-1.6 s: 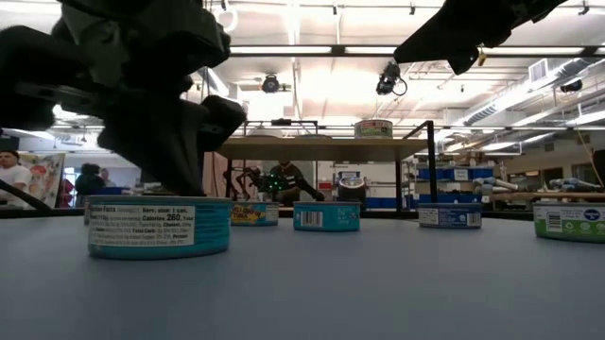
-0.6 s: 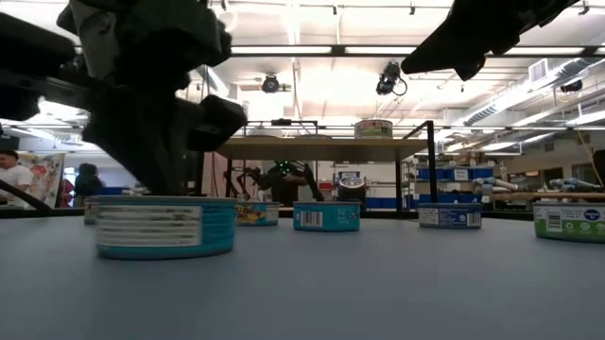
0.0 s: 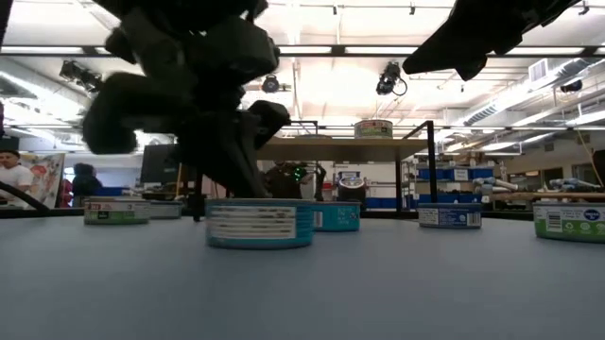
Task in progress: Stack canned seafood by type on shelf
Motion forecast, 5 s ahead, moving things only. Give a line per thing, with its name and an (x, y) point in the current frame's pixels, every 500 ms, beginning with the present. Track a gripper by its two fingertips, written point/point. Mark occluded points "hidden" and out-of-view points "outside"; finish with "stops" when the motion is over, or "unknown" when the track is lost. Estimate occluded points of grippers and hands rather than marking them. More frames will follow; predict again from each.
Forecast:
teal yellowfin tuna can: (259, 224) (263, 223) (268, 223) (272, 223) (276, 220) (282, 213) (298, 201) (317, 190) (328, 182) (327, 167) (319, 132)
robot's left gripper: (259, 202)/(259, 202) (243, 111)/(243, 111) (238, 162)/(215, 174) (241, 209)/(216, 226) (236, 213)/(235, 214) (253, 202)/(253, 202) (278, 182)/(278, 182) (303, 162)/(303, 162) (313, 150)/(312, 150) (331, 130)/(317, 120) (303, 84)/(291, 63)
robot's right gripper: (406, 70)/(406, 70) (409, 74)/(409, 75) (409, 73)/(409, 73) (410, 74)/(409, 74) (411, 74)/(411, 74) (405, 131)/(398, 132) (365, 179)/(354, 153) (358, 207)/(342, 157) (355, 193)/(344, 160) (358, 188)/(349, 160) (350, 159)/(344, 132)

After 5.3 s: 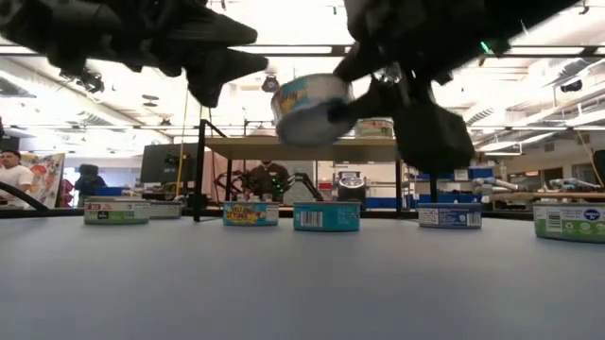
teal yellowfin tuna can: (315, 110) (306, 59) (299, 73) (306, 102) (307, 107) (310, 112) (314, 120) (313, 121) (313, 124) stops
robot's left gripper: (266, 61)/(256, 36) (248, 62)/(239, 40) (252, 64)/(246, 44) stops
robot's right gripper: (333, 118)/(329, 93) (319, 65)/(317, 46) (309, 76)/(308, 60) (315, 104)/(314, 91) (313, 107)/(313, 96) (315, 114)/(316, 103) (319, 121)/(319, 111) (317, 122)/(318, 112) (320, 130)/(322, 114) (321, 125)/(325, 110) (323, 124)/(329, 111)

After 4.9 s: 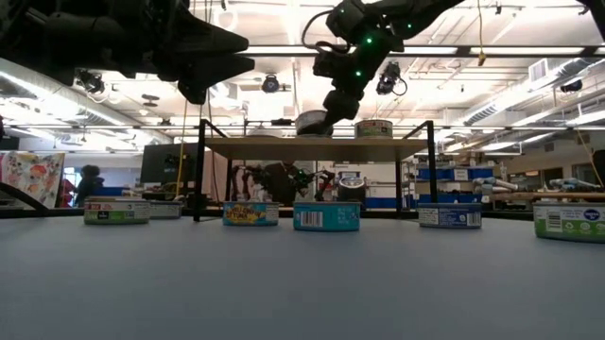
robot's left gripper: (253, 62)/(248, 43) (253, 61)/(248, 41) (253, 61)/(248, 43) (248, 47)/(245, 40) (241, 43)/(241, 42) (174, 64)/(173, 64) (153, 138)/(153, 138) (152, 157)/(152, 157) (161, 177)/(161, 177) (158, 195)/(158, 195) (145, 208)/(145, 208)
robot's right gripper: (324, 125)/(329, 112) (321, 123)/(327, 111) (325, 96)/(326, 93) (320, 80)/(320, 80) (354, 88)/(354, 88) (377, 75)/(377, 75) (380, 73)/(380, 73) stops

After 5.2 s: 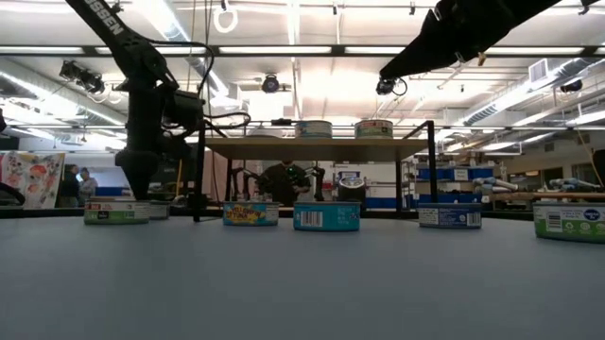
dark blue seafood can: (149, 211) (147, 211) (142, 211) (138, 212) (140, 212) (139, 214) (163, 217) (214, 219) (266, 221) stops
green and white seafood can: (117, 212) (117, 212) (112, 212) (102, 213) (81, 214) (43, 216) stops
robot's left gripper: (138, 207)/(138, 207) (137, 205)/(137, 205) (132, 204)/(132, 204) (123, 208)/(123, 208) (122, 209)/(122, 209) (120, 209)/(120, 209) (135, 212)/(135, 212) (197, 210)/(197, 210) (251, 208)/(251, 208) (232, 145)/(219, 147) (248, 174)/(218, 190)
robot's right gripper: (383, 76)/(383, 76) (385, 75)/(385, 75) (385, 75)/(385, 75) (385, 75)/(385, 75) (385, 75)/(385, 75) (385, 75)/(385, 75) (385, 73)/(385, 73) (389, 59)/(389, 59) (390, 57)/(390, 57) (393, 62)/(393, 62) (390, 97)/(390, 97)

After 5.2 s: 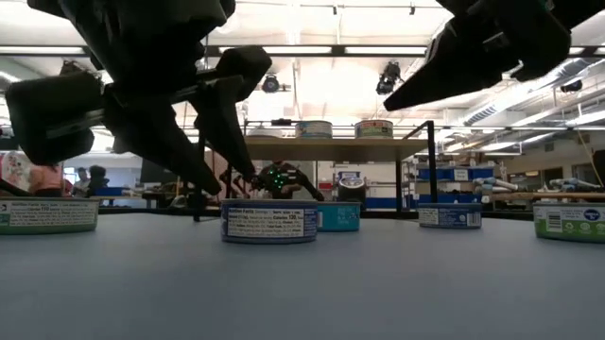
dark blue seafood can: (269, 221) (276, 221) (268, 221) (276, 214) (289, 200) (306, 185) (320, 173) (333, 161) (341, 152) (348, 143) (351, 135)
robot's left gripper: (250, 174)/(220, 191) (250, 220)/(233, 232) (242, 210)/(242, 210) (258, 202)/(258, 202) (273, 177)/(273, 177) (296, 149)/(296, 149) (313, 130)/(313, 130) (324, 122)/(324, 122) (338, 107)/(338, 107) (340, 100)/(340, 100) (348, 79)/(348, 79)
robot's right gripper: (387, 107)/(387, 107) (384, 127)/(384, 127) (387, 130)/(386, 129) (394, 127)/(392, 127) (396, 118)/(390, 118) (397, 116)/(386, 114) (396, 107)/(383, 104) (406, 118)/(386, 109) (400, 159)/(377, 123) (390, 135)/(369, 99) (382, 132)/(363, 101)

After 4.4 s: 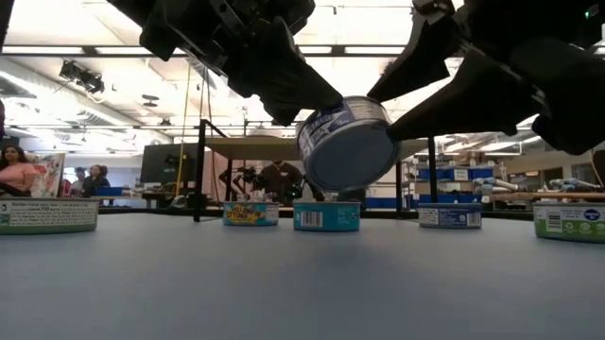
dark blue seafood can: (348, 144) (351, 137) (354, 129) (356, 122) (333, 111) (311, 100) (302, 88) (296, 79) (285, 71) (269, 63) (262, 78)
robot's left gripper: (340, 100)/(340, 100) (348, 80)/(348, 80) (348, 78)/(347, 76) (340, 59)/(336, 51) (308, 70)/(303, 70) (295, 62)/(290, 70) (294, 63)/(291, 68) (293, 57)/(289, 60) (286, 36)/(282, 44) (272, 41)/(271, 49) (260, 66)/(261, 76)
robot's right gripper: (392, 136)/(371, 102) (384, 133)/(363, 100) (377, 123)/(366, 106) (370, 117)/(364, 100) (335, 108)/(335, 96) (321, 91)/(322, 81) (313, 79)/(315, 71) (310, 73)/(313, 66) (318, 68)/(329, 50) (334, 66)/(335, 63) (343, 94)/(343, 94)

